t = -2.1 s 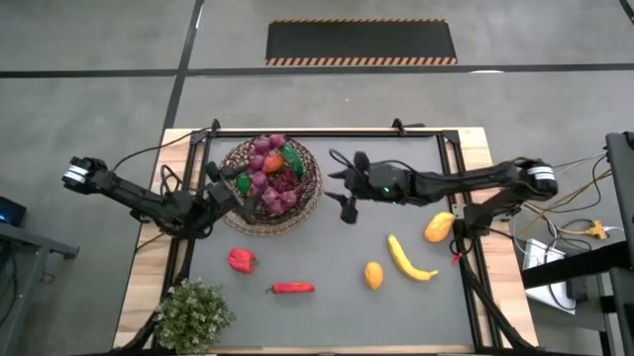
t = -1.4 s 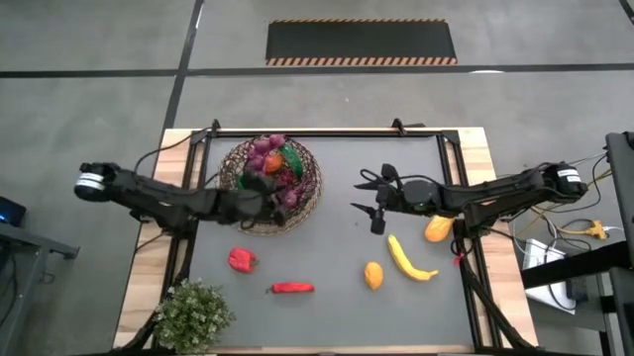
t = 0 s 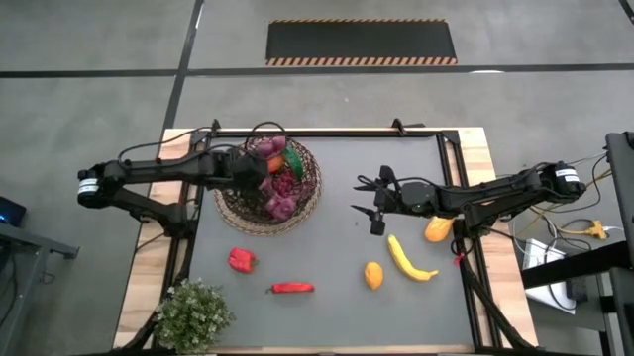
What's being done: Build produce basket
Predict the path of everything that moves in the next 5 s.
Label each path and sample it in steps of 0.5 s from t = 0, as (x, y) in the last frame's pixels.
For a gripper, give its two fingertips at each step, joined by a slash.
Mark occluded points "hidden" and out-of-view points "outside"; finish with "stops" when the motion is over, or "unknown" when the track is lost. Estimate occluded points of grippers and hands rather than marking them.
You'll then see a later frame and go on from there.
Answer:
yellow banana: (406, 263) (406, 263) (406, 263) (406, 263) (406, 263) (406, 263) (406, 263) (406, 263) (404, 261) (396, 250) (387, 240)
robot's left gripper: (261, 176)/(261, 176) (272, 153)/(272, 153) (257, 165)/(258, 165) (248, 170)/(248, 170) (250, 169)/(250, 169) (270, 179)/(270, 179) (297, 213)/(297, 213) stops
robot's right gripper: (351, 205)/(353, 190) (352, 206)/(354, 191) (354, 208)/(356, 193) (354, 206)/(357, 192) (354, 206)/(357, 192) (355, 207)/(358, 193) (360, 225)/(362, 213) (398, 248)/(406, 240) (400, 260)/(411, 250) (393, 265)/(401, 254) (393, 259)/(395, 255)

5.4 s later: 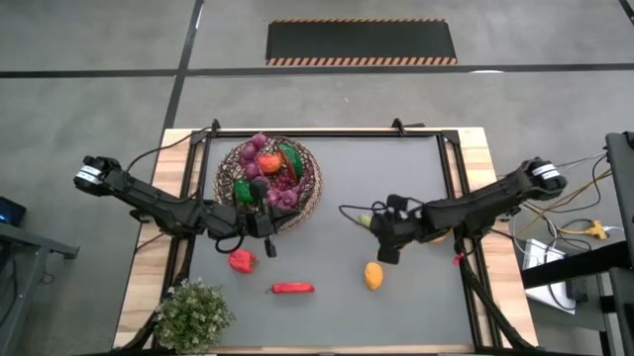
yellow banana: (380, 231) (365, 222) (349, 212) (341, 211) (341, 214) (341, 214) (340, 215) (308, 206) (272, 197) (248, 193) (238, 195)
robot's left gripper: (299, 211)/(299, 211) (303, 214)/(303, 215) (313, 215)/(314, 223) (327, 205)/(333, 222) (334, 213)/(339, 230) (340, 213)/(344, 227) (341, 217)/(343, 223) (325, 215)/(327, 221) (267, 200)/(270, 206) (250, 180)/(256, 183) (235, 185)/(240, 189)
robot's right gripper: (375, 233)/(376, 228) (352, 221)/(351, 214) (342, 208)/(342, 202) (341, 217)/(340, 211) (341, 219)/(340, 213) (341, 220)/(340, 213) (344, 223)/(341, 206) (364, 209)/(365, 186) (373, 197)/(377, 178) stops

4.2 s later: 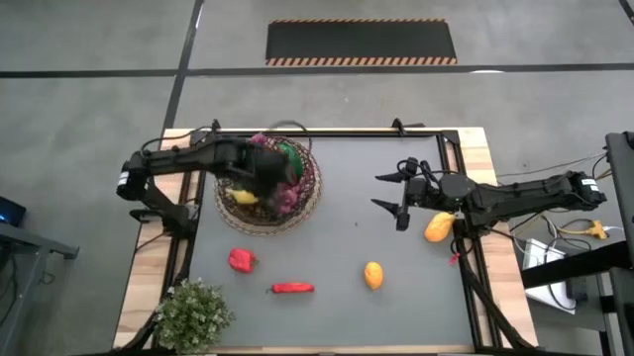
yellow banana: (254, 193) (244, 194) (234, 195) (227, 196) (226, 195) (231, 194) stops
robot's left gripper: (262, 183)/(267, 188) (242, 185)/(247, 188) (232, 188)/(237, 191) (228, 191)/(235, 195) (227, 190)/(233, 194) (231, 185)/(244, 192) (242, 176)/(256, 186) (304, 199)/(306, 218) (327, 235)/(324, 256) stops
robot's right gripper: (372, 198)/(376, 179) (372, 199)/(375, 180) (372, 197)/(376, 178) (372, 194)/(377, 176) (372, 194)/(377, 176) (372, 194)/(377, 176) (373, 193)/(378, 175) (373, 196)/(377, 178) (376, 227)/(373, 209) (381, 250)/(376, 232) (391, 261)/(379, 246)

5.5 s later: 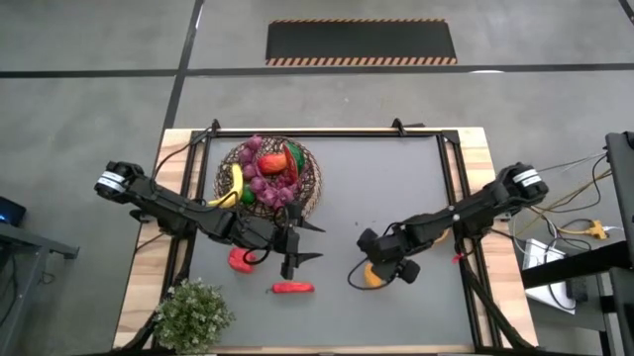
small orange mango: (373, 275) (369, 276) (365, 270) (345, 236) (316, 193) (287, 156) (283, 164) stops
robot's left gripper: (324, 232)/(322, 253) (324, 232)/(322, 253) (324, 233)/(321, 253) (307, 215)/(307, 236) (280, 193)/(286, 215) (272, 189)/(278, 211) (269, 188)/(274, 210) (279, 195)/(284, 217) (294, 203)/(297, 224) (308, 218)/(310, 238) (306, 253)/(310, 271)
robot's right gripper: (383, 273)/(369, 262) (378, 277)/(364, 268) (375, 275)/(365, 269) (355, 240)/(349, 230) (313, 192)/(313, 180) (290, 163)/(294, 154) (286, 168)/(292, 156) (294, 169)/(299, 153) (307, 175)/(309, 162) (334, 194)/(334, 182) (347, 199)/(346, 187)

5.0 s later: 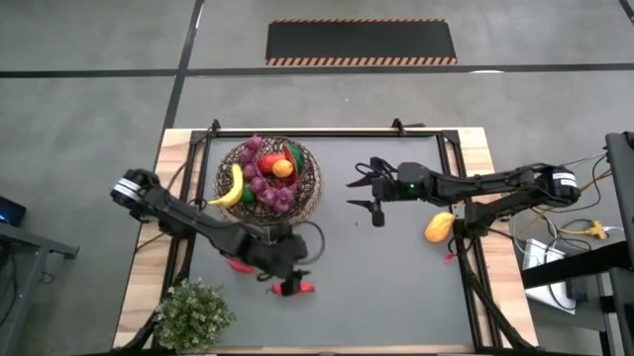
red chili pepper: (292, 288) (292, 288) (292, 288) (293, 285) (300, 276) (309, 264) (314, 266) (317, 271) (316, 265) stops
robot's left gripper: (306, 253)/(310, 271) (284, 283)/(287, 300) (286, 277)/(290, 294) (288, 279)/(291, 290) (292, 283)/(292, 283) (310, 264)/(310, 264) (311, 261)/(312, 264) (309, 259)/(317, 273) (310, 258)/(317, 274) (311, 264)/(313, 270) (315, 272)/(317, 279)

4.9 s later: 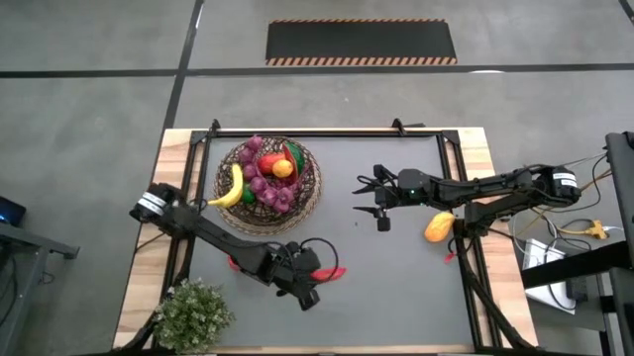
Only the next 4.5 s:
red chili pepper: (324, 274) (298, 229) (278, 195) (259, 204) (247, 209) (245, 211) (248, 211) (252, 212) stops
robot's left gripper: (316, 274)/(319, 280) (268, 235)/(272, 242) (267, 197)/(271, 203) (250, 203)/(254, 208) (232, 209)/(237, 214) (232, 211)/(236, 216) (231, 210)/(237, 217) (234, 205)/(241, 215) (251, 212)/(260, 223) (257, 257)/(269, 265)

